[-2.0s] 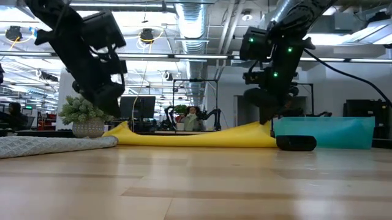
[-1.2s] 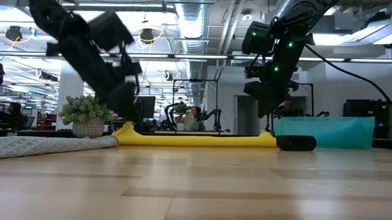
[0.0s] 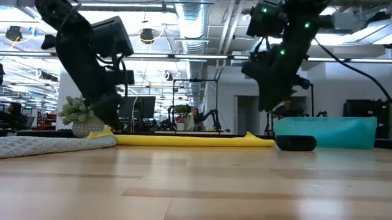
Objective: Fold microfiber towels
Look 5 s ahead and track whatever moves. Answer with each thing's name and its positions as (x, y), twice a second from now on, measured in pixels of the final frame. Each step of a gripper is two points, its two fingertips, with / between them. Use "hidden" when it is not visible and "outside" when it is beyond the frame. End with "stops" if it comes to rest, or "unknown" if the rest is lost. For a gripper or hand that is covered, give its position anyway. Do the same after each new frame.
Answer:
yellow microfiber towel: (184, 141) (184, 141) (185, 141) (186, 141) (179, 132) (166, 131) (153, 130) (147, 129) (144, 129) (141, 131) (137, 135)
teal plastic bin: (325, 133) (325, 133) (317, 125) (309, 132) stops
robot's left gripper: (117, 128)/(119, 130) (117, 127)/(118, 128) (110, 135)/(112, 137) (113, 135)/(114, 136) (119, 133)/(120, 134) (115, 135)/(116, 136) (111, 136)/(112, 137) (111, 135)/(112, 136) (105, 136)/(106, 137) (108, 133)/(110, 134) (99, 117)/(100, 117)
robot's right gripper: (260, 113)/(266, 113) (246, 131)/(261, 131) (247, 145)/(258, 145) (252, 142)/(253, 142) (212, 104)/(212, 104) (172, 99)/(173, 100) (142, 98)/(144, 99) (134, 103)/(138, 106) (122, 90)/(136, 101) (119, 90)/(136, 102) (138, 103)/(155, 111)

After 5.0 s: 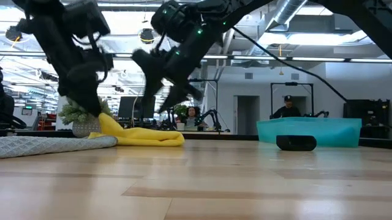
yellow microfiber towel: (137, 135) (137, 136) (137, 138) (141, 138) (142, 138) (149, 138) (150, 132) (147, 129) (141, 128) (135, 127) (134, 128)
grey waffle-weave towel: (50, 145) (50, 145) (51, 145) (52, 145) (52, 145) (55, 145) (58, 146) stops
robot's left gripper: (99, 117)/(100, 117) (122, 103)/(123, 101) (105, 144)/(107, 144) (121, 123)/(123, 122) (112, 128)/(113, 128) (110, 145)/(111, 146) (118, 144)/(120, 144) (124, 140)/(126, 140) (129, 136)/(131, 136) (121, 132)/(122, 131) (105, 113)/(107, 112)
robot's right gripper: (138, 103)/(155, 111) (160, 128)/(177, 128) (180, 148)/(196, 144) (182, 119)/(201, 121) (171, 138)/(191, 142) (178, 141)/(187, 142) (178, 119)/(180, 120) (145, 102)/(147, 103) (136, 98)/(144, 103) (132, 96)/(150, 107) (130, 92)/(146, 100)

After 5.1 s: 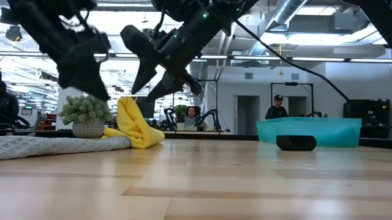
yellow microfiber towel: (134, 128) (134, 128) (133, 130) (131, 130) (137, 130) (148, 130) (189, 119) (250, 100) (274, 98) (282, 106) (285, 115)
robot's left gripper: (107, 102)/(108, 101) (120, 90)/(122, 89) (126, 111)/(127, 110) (114, 125)/(115, 126) (114, 143)/(116, 145) (116, 144)/(118, 146) (116, 144)/(117, 145) (116, 144)/(117, 145) (119, 141)/(121, 142) stops
robot's right gripper: (131, 92)/(146, 101) (133, 102)/(144, 108) (129, 118)/(139, 123) (148, 116)/(162, 121) (140, 126)/(161, 136) (147, 138)/(154, 142) (187, 122)/(188, 122) (251, 91)/(252, 91) (274, 89)/(276, 90) (284, 102)/(285, 103) (282, 114)/(288, 117)

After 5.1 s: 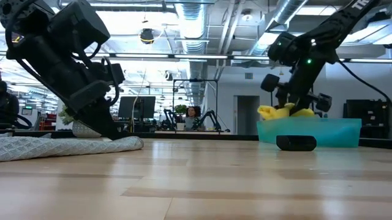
yellow microfiber towel: (285, 117) (285, 121) (285, 126) stops
grey waffle-weave towel: (65, 147) (65, 147) (65, 147) (65, 147) (65, 147) (65, 147) (64, 143) (61, 124) (58, 105) (57, 94) (58, 95)
robot's left gripper: (119, 140)/(120, 141) (118, 141)/(120, 141) (120, 140)/(121, 140) (119, 131)/(119, 131) (39, 83)/(37, 79) outside outside (13, 56)/(13, 56) outside outside outside
robot's right gripper: (280, 112)/(288, 115) (279, 95)/(295, 101) (275, 124)/(292, 127) (271, 113)/(287, 117) (237, 63)/(247, 74) (179, 74)/(190, 85) (171, 69)/(182, 82) (168, 54)/(176, 71) outside/(153, 2) outside (130, 91)/(136, 86)

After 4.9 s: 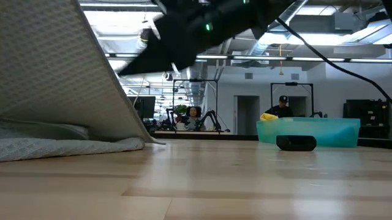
grey waffle-weave towel: (58, 95) (58, 95) (57, 95) (59, 95) (83, 91) (120, 84) (158, 78) (176, 77) (170, 101) (167, 116) (168, 125)
robot's left gripper: outside outside outside outside outside outside (127, 13)/(127, 13) (117, 17)/(117, 17) (75, 66)/(75, 66) (67, 72)/(67, 72) (82, 91)/(82, 91)
robot's right gripper: (116, 71)/(124, 68) (163, 132)/(163, 122) (160, 149)/(159, 136) (151, 149)/(152, 139) (185, 94)/(185, 94) (235, 31)/(235, 31) (252, 45)/(252, 45) (244, 36)/(244, 36) (267, 53)/(267, 53) (274, 92)/(274, 92) (268, 104)/(268, 104)

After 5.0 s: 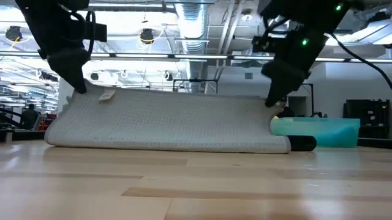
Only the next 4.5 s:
grey waffle-weave towel: (168, 125) (169, 128) (170, 133) (171, 144) (171, 144) (171, 145) (171, 145) (171, 145) (171, 142) (169, 131)
robot's left gripper: (82, 91)/(82, 91) (92, 93)/(92, 93) (98, 92)/(99, 95) (105, 87)/(106, 92) (85, 97)/(77, 102) (69, 130)/(57, 139) (66, 145)/(57, 154) (62, 152)/(61, 153) (47, 146)/(47, 146) (66, 106)/(66, 107)
robot's right gripper: (268, 104)/(268, 104) (265, 115)/(266, 115) (265, 116)/(266, 114) (266, 107)/(268, 104) (278, 120)/(273, 115) (272, 156)/(268, 144) (273, 159)/(268, 149) (273, 161)/(272, 158) (281, 143)/(281, 143) (274, 107)/(274, 107)

